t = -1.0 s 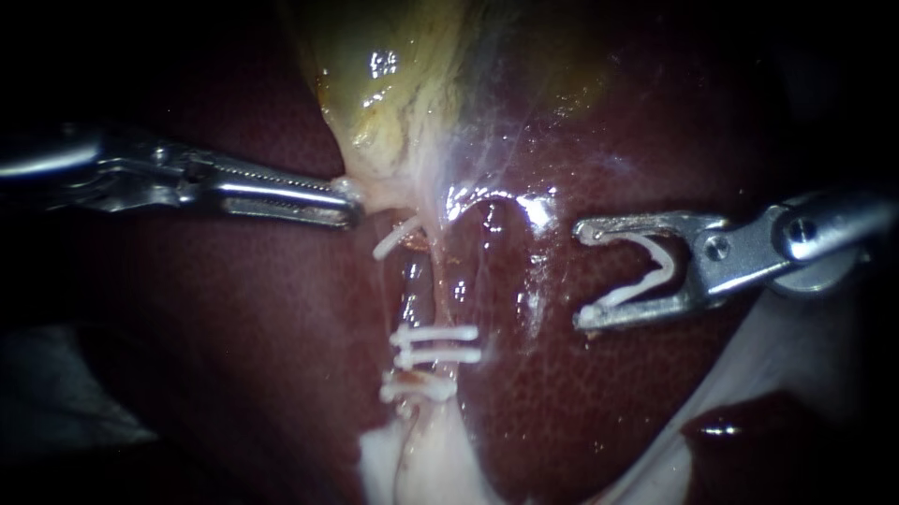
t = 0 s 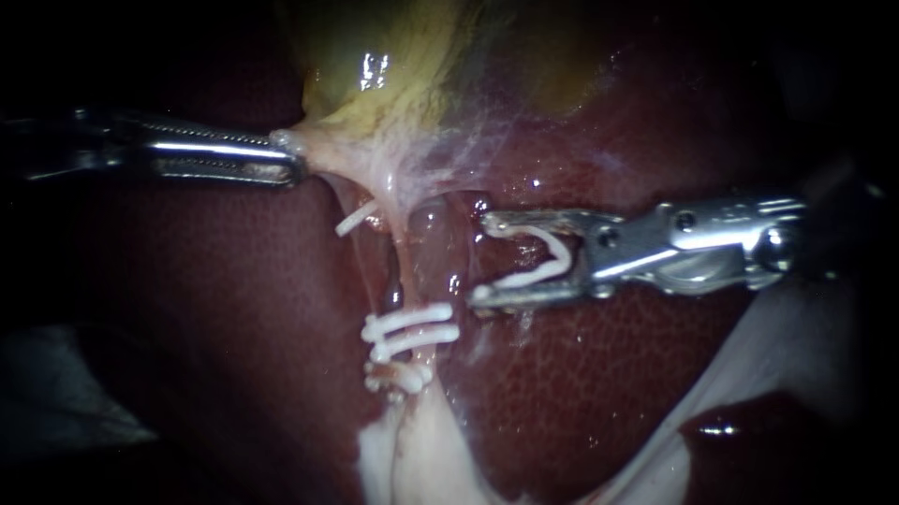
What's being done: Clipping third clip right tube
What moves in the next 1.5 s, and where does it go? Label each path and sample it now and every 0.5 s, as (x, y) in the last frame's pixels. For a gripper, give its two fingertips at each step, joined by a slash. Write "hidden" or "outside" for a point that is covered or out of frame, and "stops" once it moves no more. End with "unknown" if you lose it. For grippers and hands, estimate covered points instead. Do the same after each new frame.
white surgical clip: (535, 257) (444, 265) (396, 278) (392, 283)
right gripper: (485, 222)/(472, 299) (412, 236)/(388, 300) (344, 252)/(339, 311) (339, 275)/(336, 303)

